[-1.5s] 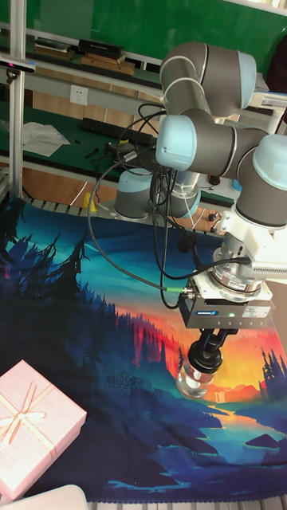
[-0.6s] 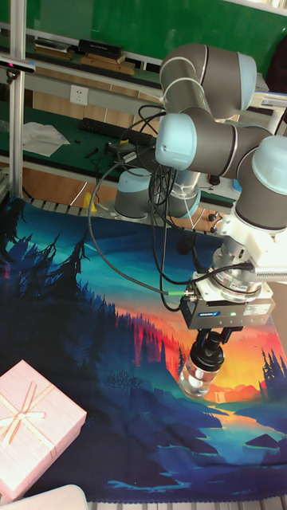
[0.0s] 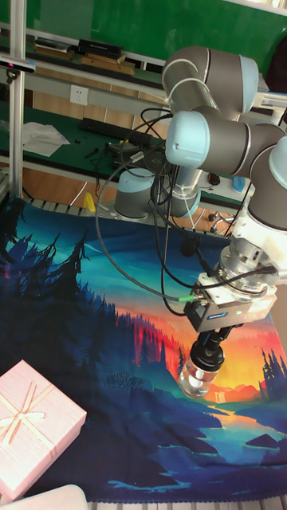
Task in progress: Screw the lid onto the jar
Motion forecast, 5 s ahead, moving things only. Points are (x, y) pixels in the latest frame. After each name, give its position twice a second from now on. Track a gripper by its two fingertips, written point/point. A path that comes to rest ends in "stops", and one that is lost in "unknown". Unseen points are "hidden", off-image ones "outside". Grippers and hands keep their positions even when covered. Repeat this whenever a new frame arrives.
black two-finger gripper: (204, 346)/(220, 341) (207, 348)/(218, 339) (209, 350)/(217, 338) (211, 352)/(215, 337) (209, 350)/(214, 335) (209, 349)/(213, 335) (210, 350)/(213, 336) (210, 351)/(213, 337) (211, 351)/(213, 340) stops

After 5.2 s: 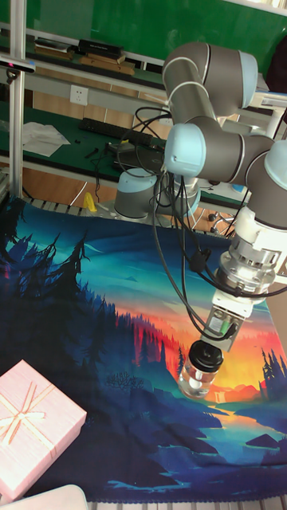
black jar lid: (206, 355) (206, 355) (206, 356) (206, 356) (207, 357) (208, 358) (209, 359) (210, 360) (211, 361) (212, 362) (213, 363)
clear glass jar: (198, 378) (198, 378) (198, 378) (197, 378) (198, 379) (199, 380) (200, 381) (202, 382) (202, 383) (203, 384) (204, 386)
black two-finger gripper: (209, 351)/(212, 341) (208, 352)/(212, 342) (207, 352)/(212, 343) (207, 353)/(212, 343) (208, 354)/(214, 344) (209, 355)/(216, 346) (209, 356)/(217, 348) (210, 356)/(218, 350) (210, 356)/(220, 353) (211, 357)/(223, 355) (212, 357)/(225, 357)

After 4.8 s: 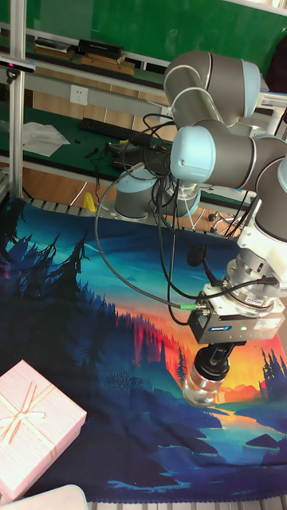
black jar lid: (213, 363) (214, 365) (216, 367) stops
clear glass jar: (204, 385) (205, 387) (207, 389) stops
black two-finger gripper: (211, 357)/(224, 356) (212, 358)/(226, 358) (214, 360)/(228, 361) (215, 361)/(229, 359) (216, 362)/(230, 357) (217, 363)/(231, 354) (218, 364)/(228, 352) (219, 364)/(225, 351) (219, 365)/(223, 350) (219, 364)/(222, 351) (218, 364)/(222, 352)

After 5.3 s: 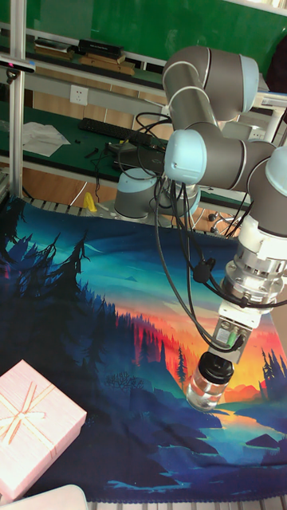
clear glass jar: (207, 389) (206, 389) (204, 389) (203, 389) (202, 388) (201, 387) (202, 389) stops
black two-finger gripper: (218, 364)/(222, 353) (216, 364)/(221, 353) (214, 363)/(220, 354) (213, 363)/(219, 354) (212, 363)/(220, 355) (211, 362)/(221, 356) (211, 364)/(223, 359) (212, 365)/(226, 363) (212, 366)/(226, 363) (212, 367)/(227, 361) (211, 367)/(227, 359)

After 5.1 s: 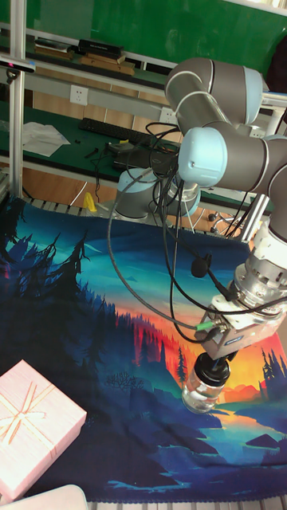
black two-finger gripper: (211, 368)/(227, 358) (212, 368)/(225, 357) (213, 369)/(223, 356) (214, 369)/(221, 355) (213, 369)/(219, 355) (212, 369)/(218, 357) (211, 368)/(217, 358) (210, 368)/(217, 359) (210, 369)/(219, 361) (211, 370)/(221, 364) (211, 370)/(223, 366)

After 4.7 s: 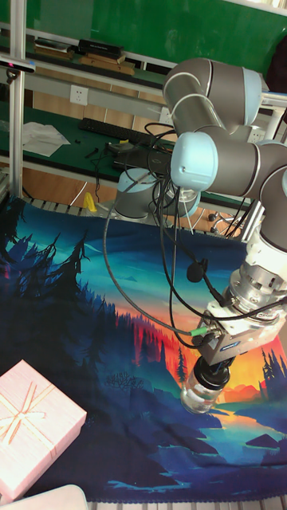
black jar lid: (212, 372) (212, 373) (212, 374) (211, 373) (210, 373) (209, 373) (208, 373) (207, 371) (205, 370) (205, 371) (205, 372)
clear glass jar: (201, 393) (201, 395) (201, 396) (201, 397) (200, 397) (198, 396) (197, 395) stops
black two-finger gripper: (211, 370)/(222, 364) (211, 370)/(223, 367) (212, 370)/(225, 369) (210, 369)/(224, 368) (209, 368)/(223, 367) (209, 368)/(222, 366) (209, 368)/(222, 365) (207, 366)/(220, 363) (205, 365)/(218, 362) (203, 365)/(220, 361) (200, 366)/(222, 360)

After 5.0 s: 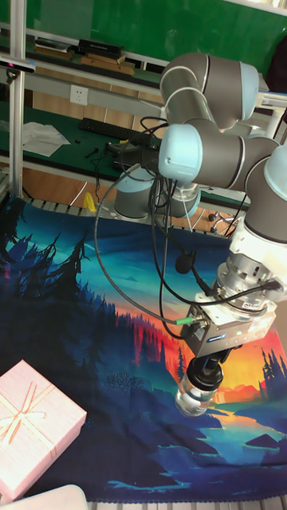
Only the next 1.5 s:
black two-finger gripper: (200, 366)/(222, 360) (202, 368)/(220, 359) (203, 370)/(218, 357) (205, 372)/(215, 356)

